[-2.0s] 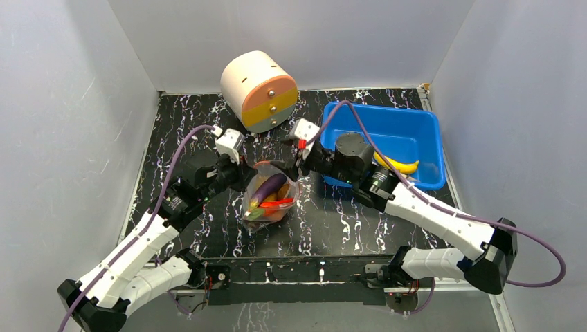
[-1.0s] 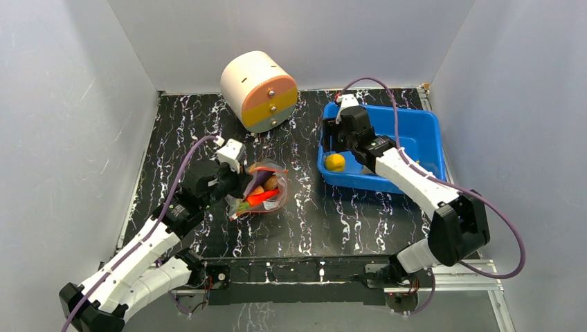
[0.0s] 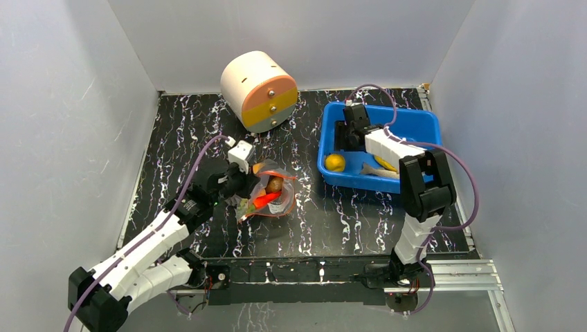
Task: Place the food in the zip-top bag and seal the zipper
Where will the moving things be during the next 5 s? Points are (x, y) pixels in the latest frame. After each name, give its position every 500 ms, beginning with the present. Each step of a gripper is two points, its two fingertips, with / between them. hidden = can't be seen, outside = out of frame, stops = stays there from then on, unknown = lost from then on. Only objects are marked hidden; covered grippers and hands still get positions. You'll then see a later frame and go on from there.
yellow bell pepper: (335, 163) (335, 163) (335, 163) (334, 161) (335, 159) (336, 158) (337, 156) (338, 153) (337, 150) (329, 142) (320, 140)
robot's right gripper: (338, 147)/(351, 147) (333, 142)/(344, 141) (330, 157)/(343, 155) (333, 160)/(342, 159) (341, 154)/(345, 154) (331, 154)/(348, 152) (331, 159)/(349, 156) (331, 156)/(349, 153) (336, 148)/(353, 146) (340, 136)/(359, 135) (322, 142)/(340, 137)

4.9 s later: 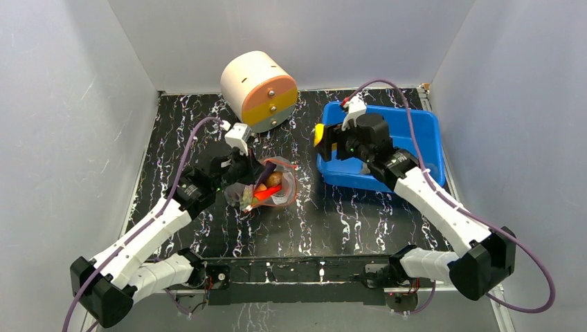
yellow bell pepper: (323, 137) (312, 148) (301, 160) (289, 172) (287, 176) (287, 179) (286, 181) (288, 182) (291, 181) hidden (285, 177)
robot's right gripper: (317, 147)/(335, 141) (283, 178)/(295, 165) (280, 183)/(293, 170) (287, 187)/(300, 173) (291, 191)/(302, 174) (286, 197)/(298, 180) (286, 190)/(296, 172) (286, 203)/(288, 188) (274, 208)/(273, 200) (272, 201)/(272, 201) (271, 189)/(271, 189)

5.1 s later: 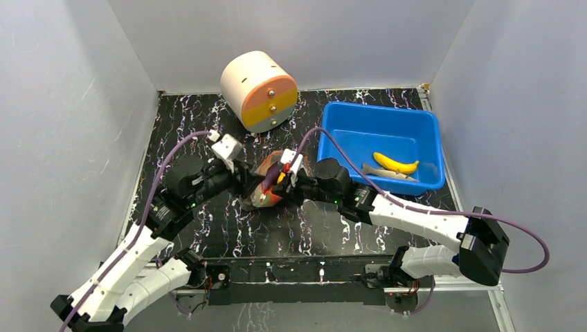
yellow bell pepper: (285, 177) (285, 171) (284, 169) (284, 169) (285, 172) (287, 177) (287, 180) (287, 183) (286, 186) (286, 191) (287, 192)
robot's left gripper: (254, 167)/(264, 175) (258, 190)/(264, 202) (256, 181)/(263, 191) (260, 182)/(263, 186) (262, 189)/(262, 189) (264, 193)/(264, 193) (264, 194)/(264, 194) (264, 194)/(264, 194) (264, 197)/(264, 197) stops
robot's right gripper: (271, 190)/(271, 190) (272, 178)/(272, 178) (271, 178)/(271, 178) (271, 179)/(271, 179) (273, 184)/(276, 176) (269, 192)/(269, 180) (263, 199)/(261, 188) (261, 194)/(260, 191) (263, 192)/(263, 192) (270, 191)/(270, 190) (273, 190)/(273, 189)

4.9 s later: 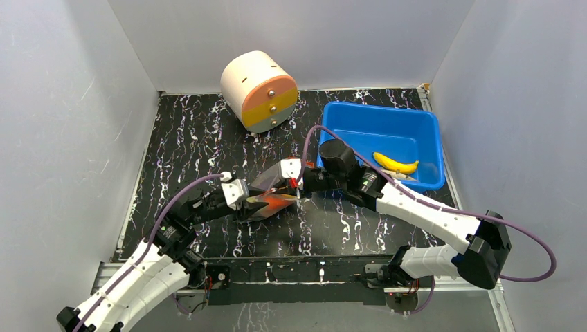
yellow bell pepper: (287, 192) (287, 192) (286, 192) (285, 192) (284, 191) (283, 193) (286, 197) (286, 198) (286, 200) (291, 200) (298, 201)
orange toy carrot: (272, 203) (272, 204) (270, 203) (267, 203) (264, 203) (261, 203) (261, 204) (260, 205) (260, 205) (264, 206) (272, 209)
robot's left gripper: (266, 193)/(269, 201) (267, 190)/(270, 197) (268, 193)/(268, 193) (261, 190)/(261, 190) (256, 189)/(256, 189) (248, 184)/(248, 184) (243, 180)/(243, 180) (238, 178)/(238, 178) (235, 176)/(235, 176) (235, 177)/(235, 177) (238, 181)/(238, 181)
robot's right gripper: (273, 190)/(273, 189) (271, 191)/(271, 191) (271, 192)/(271, 191) (271, 189)/(271, 188) (280, 187)/(280, 186) (286, 185)/(286, 185) (294, 187)/(294, 186) (304, 190)/(304, 189) (314, 191)/(314, 190) (324, 185)/(324, 184) (327, 186)/(327, 185)

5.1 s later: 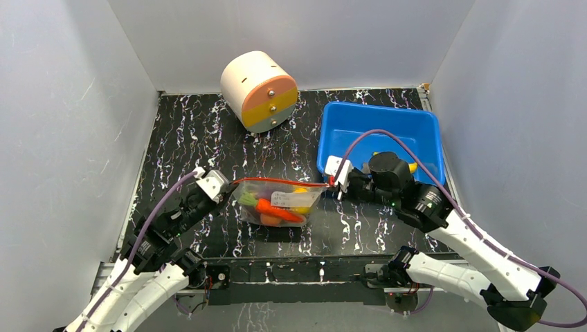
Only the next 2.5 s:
clear zip-top bag with red zipper: (277, 202) (268, 197) (266, 189) (261, 190) stops
yellow bell pepper: (300, 201) (289, 197) (282, 179) (277, 172) stops
orange toy carrot: (273, 209) (266, 204) (264, 189) (258, 183) (256, 182) (252, 185)
robot's left gripper: (238, 181)/(238, 181) (236, 176)/(236, 176) (233, 172)/(233, 172) (220, 157)/(247, 166) (225, 159)/(251, 164) (217, 153)/(243, 157)
robot's right gripper: (327, 186)/(327, 185) (305, 163)/(305, 163) (294, 153)/(309, 128) (302, 150)/(325, 135) (314, 154)/(339, 151) (328, 146)/(354, 146)

